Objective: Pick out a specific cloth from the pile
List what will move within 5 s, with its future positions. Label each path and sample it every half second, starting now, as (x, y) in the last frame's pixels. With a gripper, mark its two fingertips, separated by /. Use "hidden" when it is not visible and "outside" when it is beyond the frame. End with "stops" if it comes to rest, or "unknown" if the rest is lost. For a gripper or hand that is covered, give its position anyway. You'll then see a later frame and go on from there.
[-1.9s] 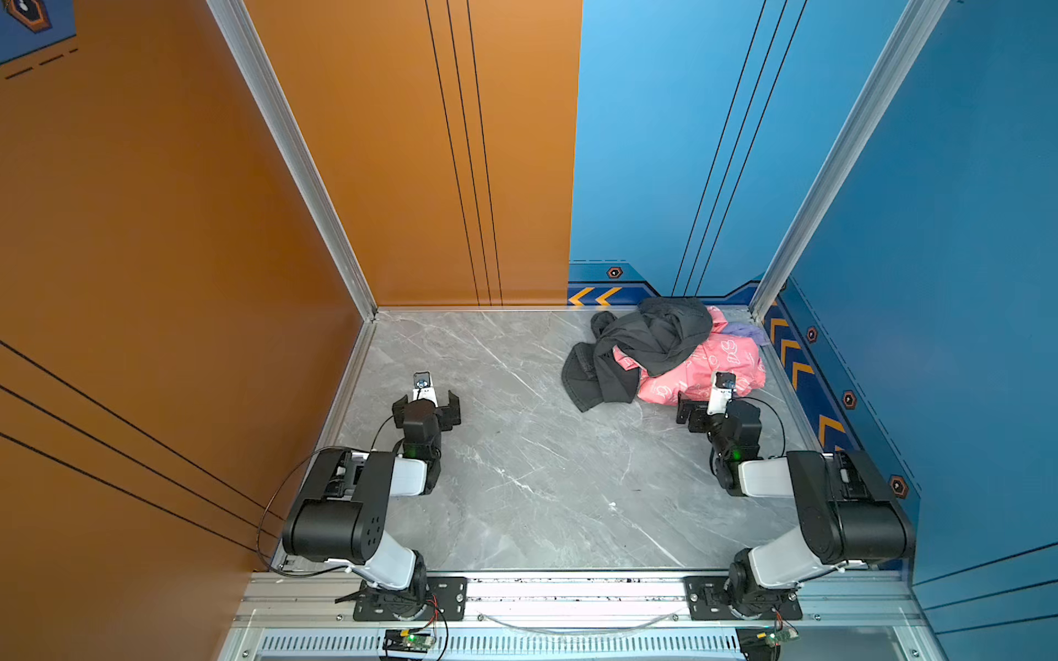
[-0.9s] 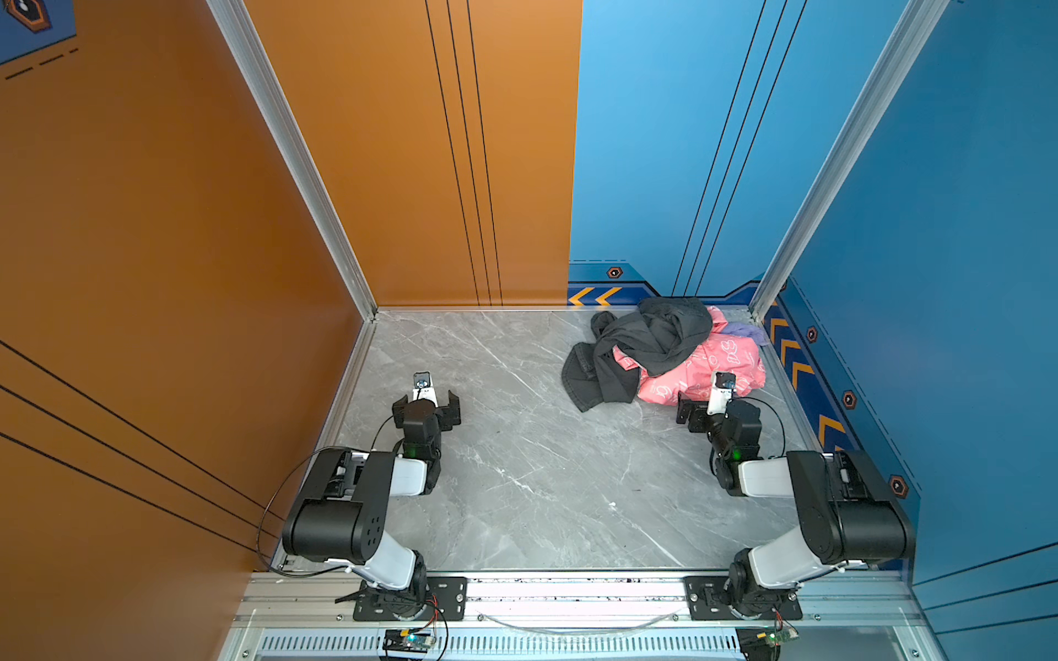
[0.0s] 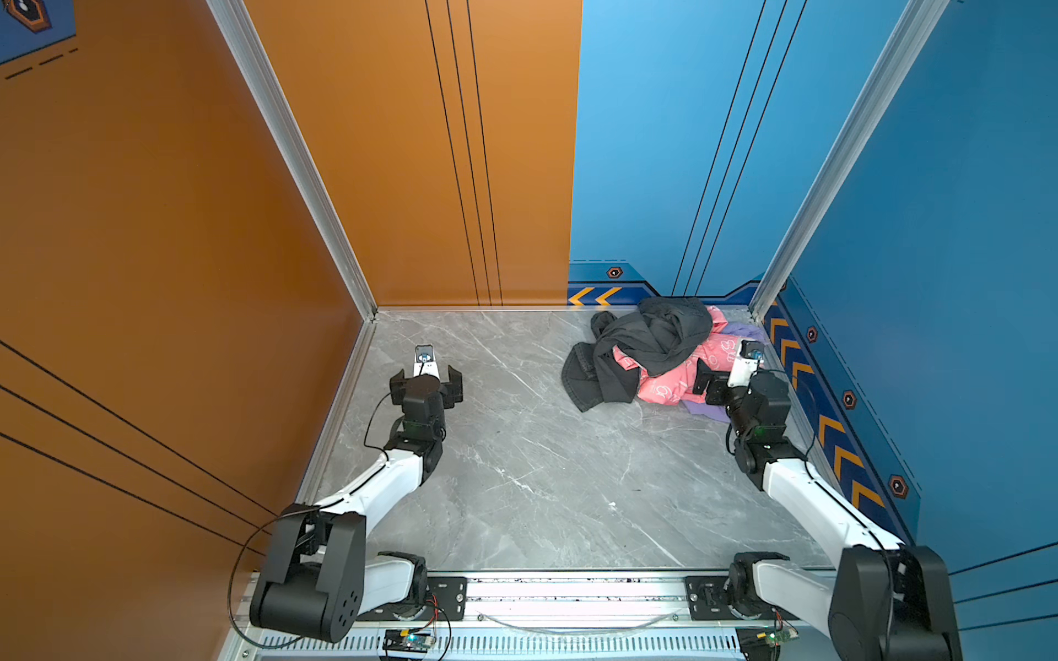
robot's left gripper: (405, 372)/(448, 368) (392, 343)/(439, 336) (422, 350)/(465, 345) (431, 351)/(473, 346) (433, 352)/(474, 346) (433, 352)/(474, 346) (433, 353)/(474, 346) (436, 354)/(477, 347) stops
robot's right gripper: (700, 361)/(745, 364) (747, 340)/(796, 352) (735, 394)/(768, 413) (730, 410)/(750, 425) (734, 409)/(746, 419) (736, 407)/(742, 413) (743, 397)/(743, 398) (753, 370)/(754, 370) (765, 334)/(766, 335) (784, 293)/(784, 293) (791, 241)/(792, 241)

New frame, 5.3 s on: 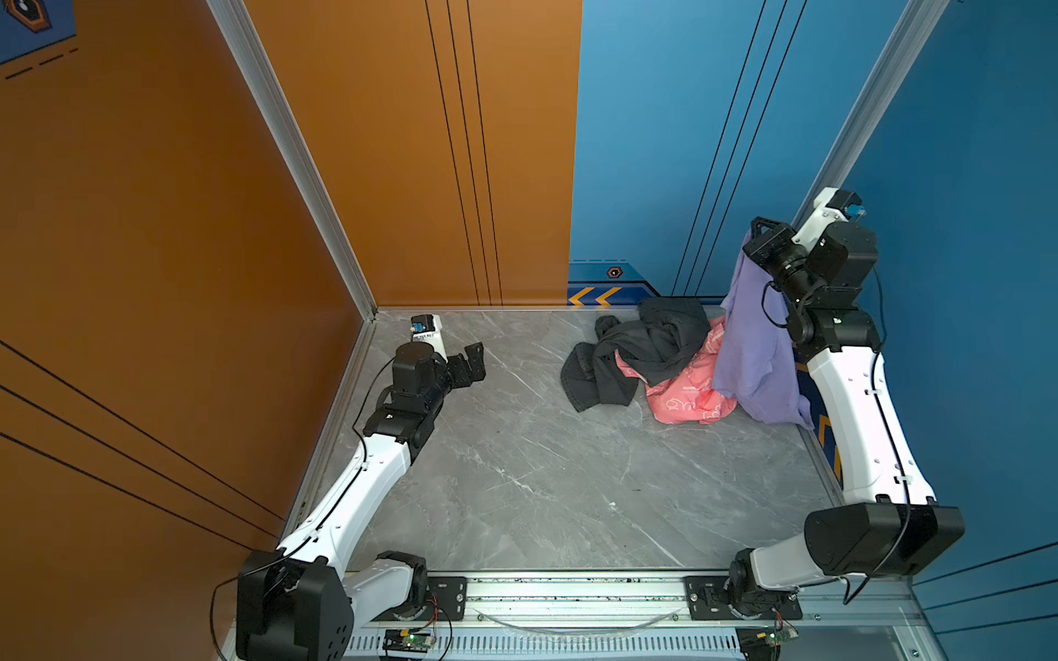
purple cloth: (759, 349) (698, 360) (686, 387) (686, 387) (686, 387) (686, 387) (685, 387) (682, 387) (680, 387) (681, 386) (685, 371)
robot's right gripper: (755, 220)/(756, 221) (626, 250)/(626, 250) (575, 323)/(600, 313) (684, 302)/(716, 302) (735, 350)/(759, 369) (744, 369)/(757, 388) (740, 388)/(748, 400) (735, 384)/(741, 393) (734, 388)/(735, 389) (746, 360)/(747, 361) (744, 314)/(745, 315)

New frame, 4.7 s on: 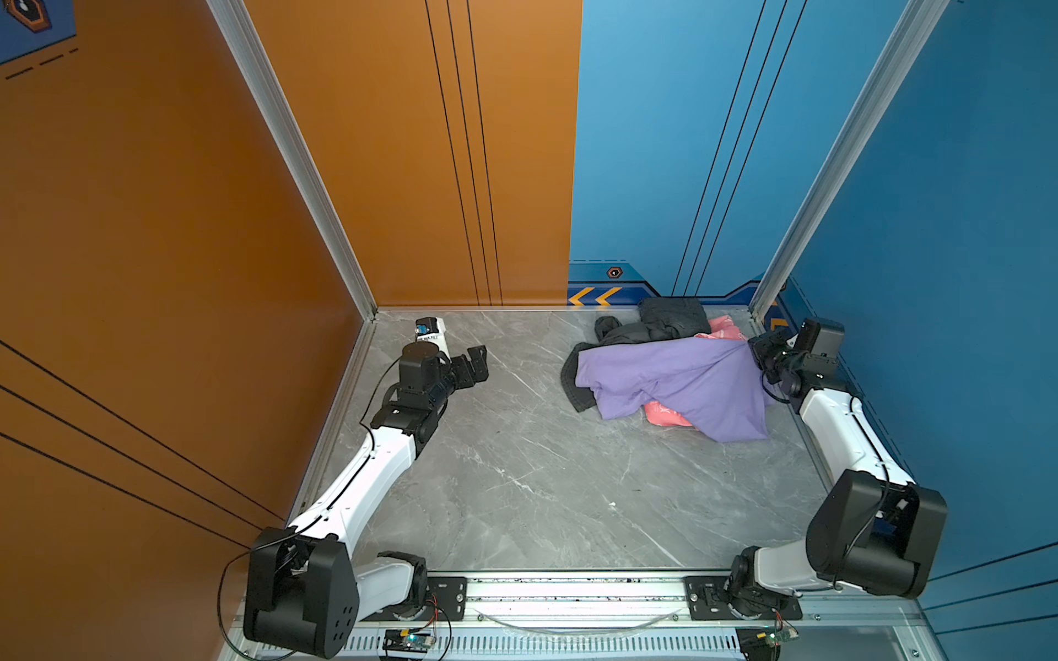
purple cloth: (683, 383) (686, 364) (665, 345) (625, 354) (605, 362) (592, 367) (557, 359) (466, 347) (451, 310) (439, 294) (438, 355)
robot's left gripper: (446, 357)/(484, 349) (454, 353)/(491, 346) (467, 330)/(503, 325) (509, 306)/(539, 307) (541, 310)/(559, 313) (553, 310)/(554, 310) (515, 296)/(516, 296) (457, 286)/(459, 285) (442, 237)/(444, 236) (423, 243)/(425, 242) (445, 382)/(446, 381)
robot's right gripper: (753, 340)/(753, 341) (735, 283)/(735, 284) (683, 238)/(683, 238) (583, 270)/(583, 270) (547, 291)/(548, 291) (537, 300)/(537, 300) (541, 289)/(554, 293) (552, 283)/(576, 289) (554, 283)/(581, 290) (562, 285)/(589, 293) (561, 287)/(589, 295)

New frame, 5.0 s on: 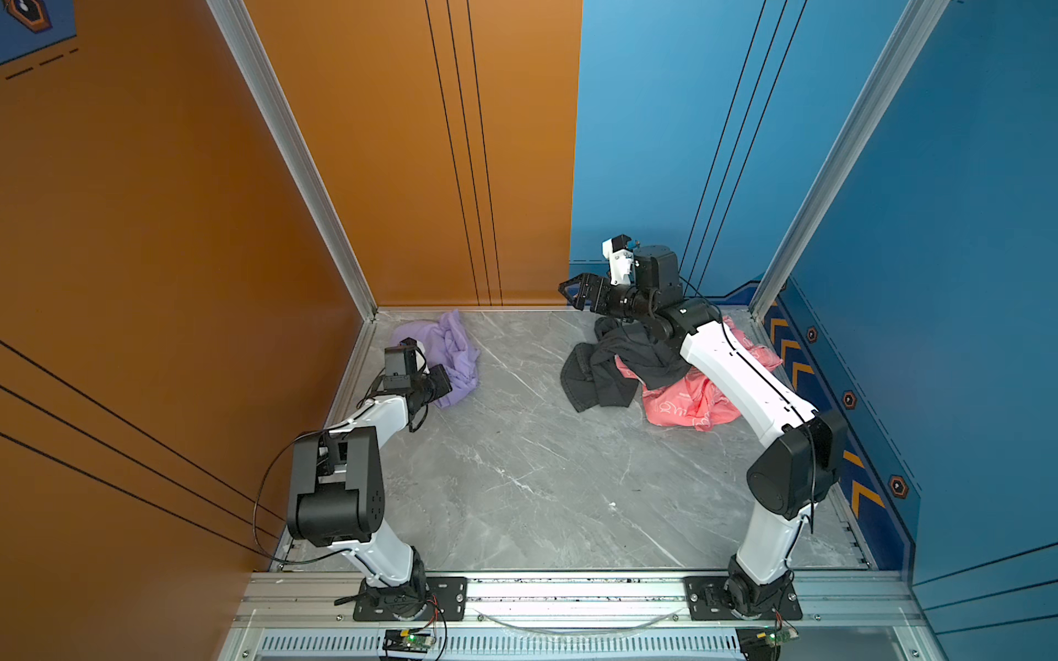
robot's left gripper: (445, 379)/(446, 378) (440, 402)/(453, 395) (411, 332)/(447, 319) (464, 387)/(495, 373) (469, 410)/(498, 394) (451, 351)/(483, 339) (448, 347)/(477, 330) (493, 364)/(521, 350) (489, 355)/(518, 345) (429, 323)/(469, 319) (404, 399)/(445, 390)
robot's right gripper: (561, 287)/(589, 294) (561, 297)/(589, 304) (560, 298)/(588, 305) (559, 297)/(588, 303) (561, 305)/(590, 312) (562, 307)/(591, 315) (574, 305)/(603, 312) (577, 307)/(606, 315) (581, 305)/(610, 312) (643, 306)/(680, 314) (715, 384)/(758, 400)

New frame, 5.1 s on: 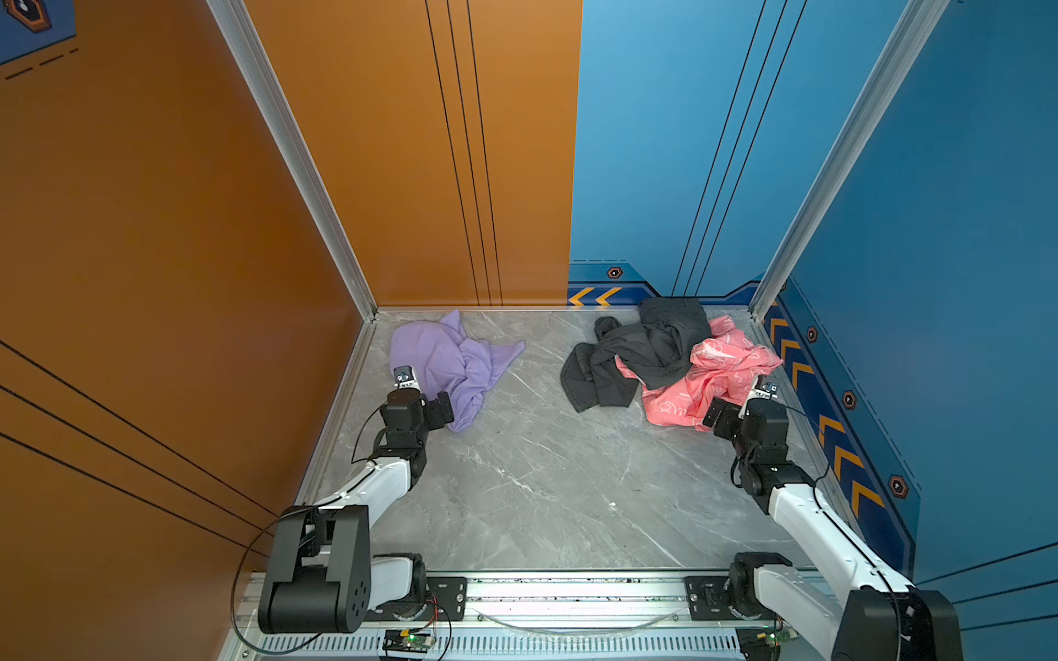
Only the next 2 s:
robot's right gripper: (715, 399)/(759, 413) (713, 410)/(756, 421) (695, 407)/(738, 412) (687, 396)/(728, 401) (686, 394)/(726, 398)

